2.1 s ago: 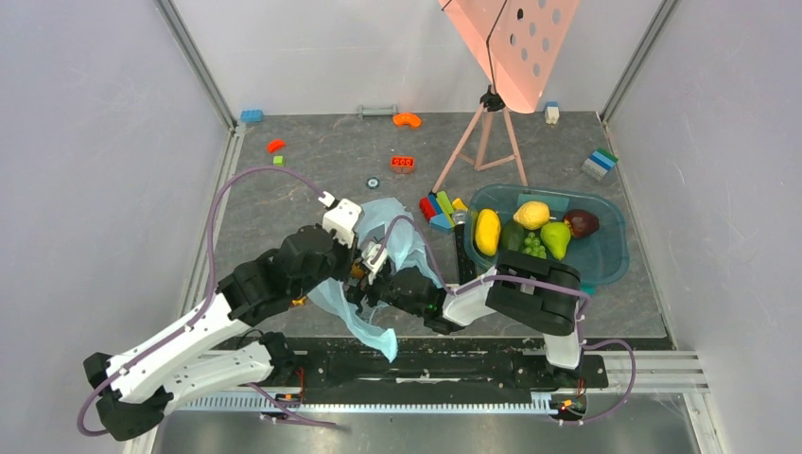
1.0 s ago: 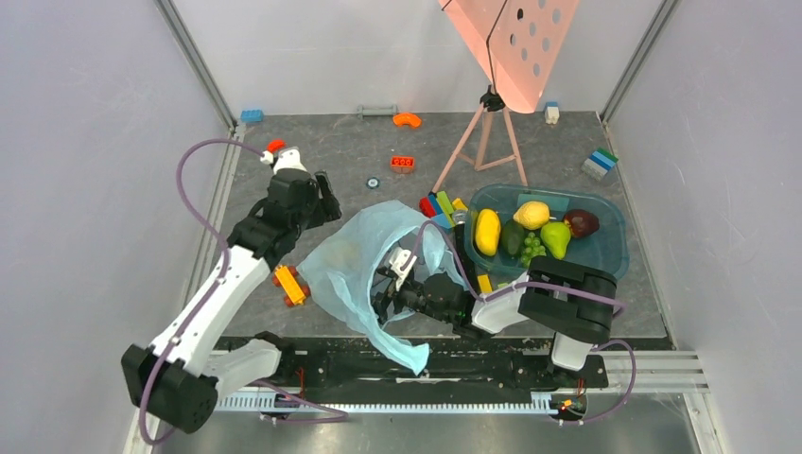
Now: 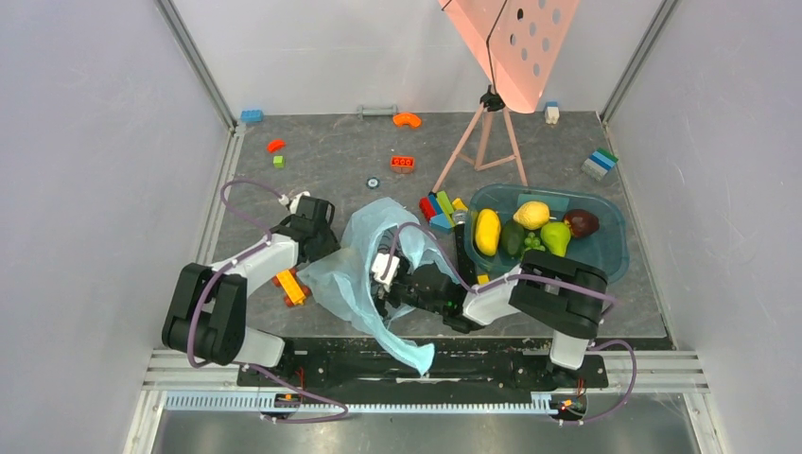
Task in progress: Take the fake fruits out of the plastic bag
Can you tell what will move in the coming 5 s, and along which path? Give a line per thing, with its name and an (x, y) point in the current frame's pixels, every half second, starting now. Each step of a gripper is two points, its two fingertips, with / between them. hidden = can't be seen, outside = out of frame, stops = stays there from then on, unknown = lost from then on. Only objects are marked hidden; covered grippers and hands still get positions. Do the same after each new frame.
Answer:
oblong yellow fruit: hidden hidden hidden (333, 294) (339, 297) (341, 298) (342, 300) (334, 304) (328, 309) (326, 313) (335, 319)
robot's left gripper: (325, 251)/(335, 246) (340, 250)/(345, 248) (354, 251)/(354, 251) (355, 251)/(355, 251) (346, 247)/(346, 247) (342, 247)/(342, 247) (345, 254)/(345, 254) (346, 257)/(346, 257) (348, 261)/(348, 261) stops
robot's right gripper: (358, 298)/(372, 264) (350, 294)/(360, 260) (340, 292)/(350, 260) (350, 288)/(357, 270) (370, 288)/(378, 269) (397, 287)/(407, 269) (378, 278)/(391, 262) (347, 294)/(365, 279) (334, 291)/(358, 277) (327, 294)/(352, 279) (341, 308)/(360, 291)

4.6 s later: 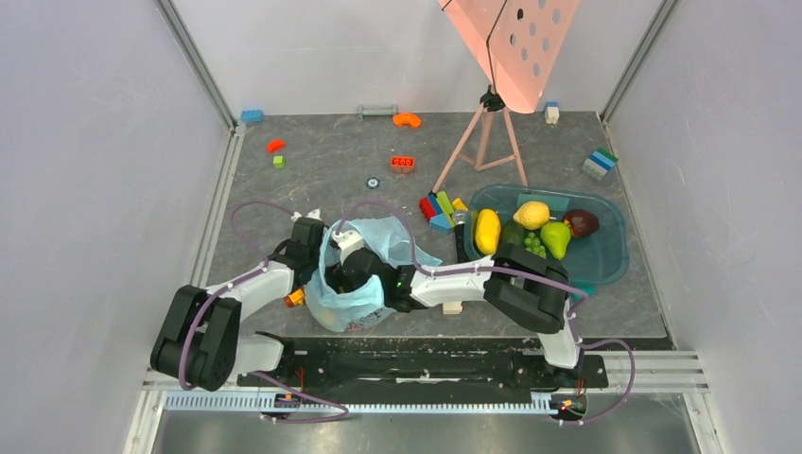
light blue plastic bag: (365, 273) (376, 280) (378, 286) (374, 286) (364, 284) (366, 290) (371, 299) (375, 301) (379, 302) stops
round orange-brown fruit: hidden hidden hidden hidden hidden hidden hidden hidden (384, 295) (412, 267) hidden
oblong yellow fruit: (326, 315) (338, 317) (351, 310) hidden hidden hidden hidden hidden hidden hidden hidden
robot's right gripper: (328, 296)/(350, 281) (344, 312)/(359, 295) (357, 310)/(373, 293) (343, 322)/(369, 305) (331, 322)/(359, 307) (334, 329)/(363, 311) (366, 329)/(385, 315) (382, 323)/(397, 312) (380, 307)/(396, 295) (405, 304)/(418, 289) (444, 214)/(464, 206)

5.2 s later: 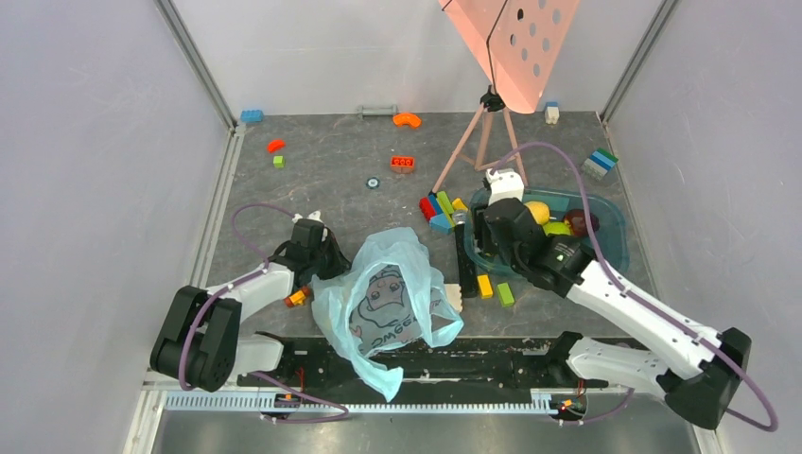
robot's left gripper: (351, 266)/(351, 266) (352, 265)/(352, 265) (354, 262)/(354, 262) (354, 262)/(354, 262) (355, 262)/(355, 262) (359, 253)/(359, 253) (358, 259)/(358, 259) (357, 259)/(357, 259) (345, 260)/(363, 248) (327, 252)/(352, 237) (326, 272)/(338, 265)
robot's right gripper: (475, 229)/(495, 225) (504, 222)/(523, 221) (508, 221)/(526, 221) (503, 222)/(525, 221) (501, 214)/(532, 213) (450, 227)/(477, 217) (384, 284)/(398, 269) (376, 313)/(386, 302) (381, 308)/(392, 299) (379, 310)/(390, 302) (384, 308)/(397, 300)

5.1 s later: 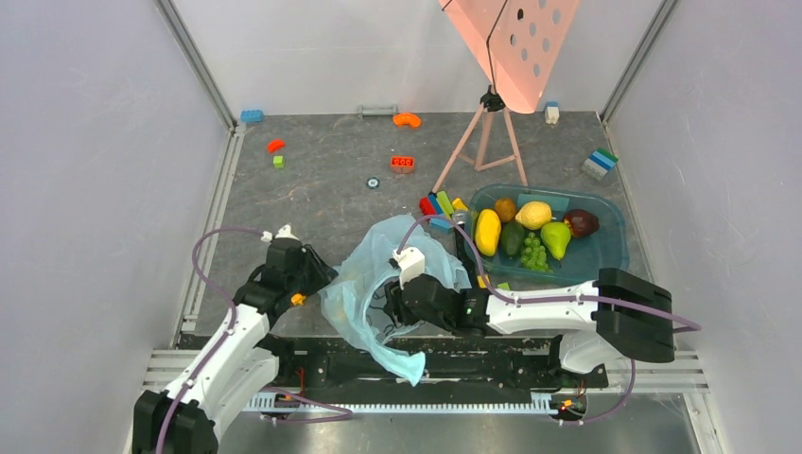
light blue plastic bag: (390, 288) (393, 280) (396, 275) (391, 272) (384, 274) (382, 276) (394, 275) (404, 273) stops
oblong yellow fruit: hidden hidden (363, 302) hidden hidden (353, 306) hidden hidden (392, 304) (396, 299) (398, 291)
robot's left gripper: (329, 276)/(335, 272) (336, 287)/(336, 287) (342, 288)/(342, 288) (346, 289)/(346, 289) (349, 292)/(349, 292) stops
robot's right gripper: (385, 307)/(398, 299) (377, 309)/(399, 295) (367, 318)/(391, 302) (351, 320)/(375, 304) (343, 317)/(368, 301) (340, 308)/(360, 297) (367, 305)/(382, 296) (376, 297)/(394, 288) (378, 304)/(405, 291) (390, 296)/(418, 287) (399, 291)/(420, 285)

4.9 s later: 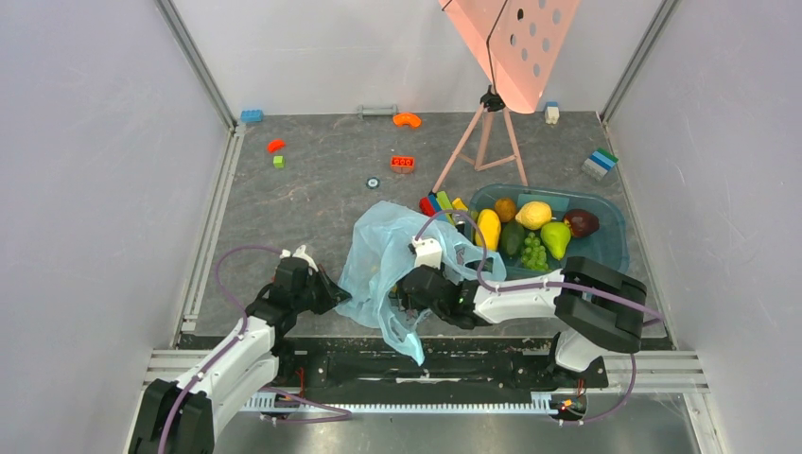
oblong yellow fruit: (397, 292) (402, 284) (402, 283) (401, 286) hidden (396, 268) (410, 279) (440, 288) (481, 279) (514, 266) (530, 240)
robot's left gripper: (349, 295)/(349, 295) (349, 295)/(349, 295) (349, 295)/(349, 295) (349, 295)/(349, 295) (350, 294)/(350, 294) (350, 294)/(350, 294) (350, 294)/(350, 294) (349, 284)/(349, 284) (332, 245)/(332, 245) (324, 238)/(324, 238) (325, 240)/(325, 240)
robot's right gripper: (398, 291)/(422, 285) (402, 279)/(417, 274) (404, 279)/(425, 270) (389, 288)/(417, 269) (399, 291)/(415, 278) (402, 280)/(415, 271) (421, 295)/(432, 285) (451, 308)/(462, 298) (493, 307)/(507, 301) (518, 293)/(531, 287) (530, 267)/(547, 264)

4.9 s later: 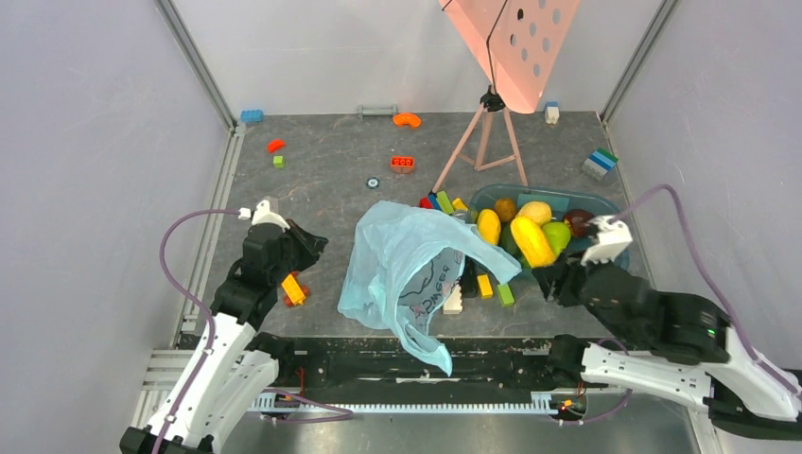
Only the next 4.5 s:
oblong yellow fruit: (533, 242) (509, 222) (519, 201) (585, 228) (579, 250) (574, 258) stops
robot's left gripper: (325, 240)/(325, 240) (327, 246)/(328, 246) (328, 249)/(328, 248) (330, 252)/(330, 252) (331, 252)/(331, 252) (329, 256)/(330, 255) (336, 257)/(350, 252) (383, 263)/(412, 275) (381, 264)/(410, 278) (377, 249)/(377, 249)
robot's right gripper: (533, 268)/(550, 266) (513, 248)/(531, 246) (521, 226)/(538, 226) (577, 246)/(590, 254) (569, 245)/(586, 256) (568, 234)/(595, 250) (554, 214)/(584, 222) (546, 213)/(575, 218) stops

